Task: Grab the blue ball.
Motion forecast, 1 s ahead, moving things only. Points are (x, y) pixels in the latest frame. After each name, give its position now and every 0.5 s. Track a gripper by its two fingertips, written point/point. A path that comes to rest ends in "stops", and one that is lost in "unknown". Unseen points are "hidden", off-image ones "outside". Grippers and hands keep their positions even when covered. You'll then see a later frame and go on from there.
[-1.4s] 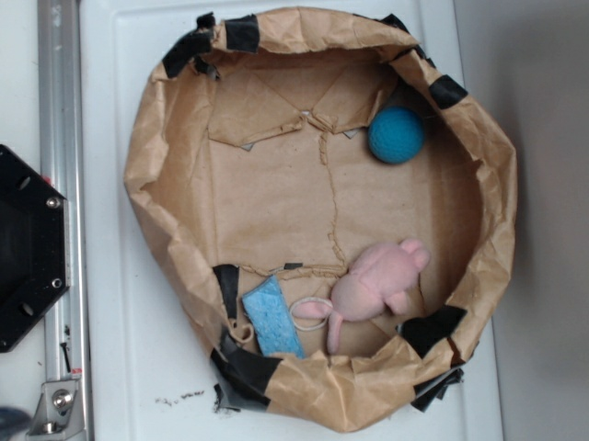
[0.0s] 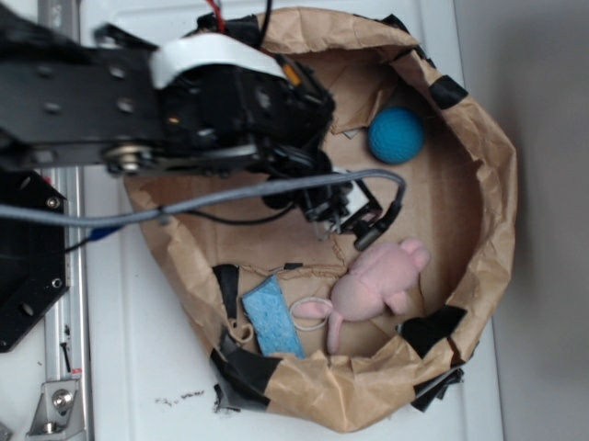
blue ball: (396, 135) (398, 134) (419, 140)
robot's right gripper: (305, 126)/(353, 199) (358, 89)/(409, 152) (398, 113)/(429, 157)

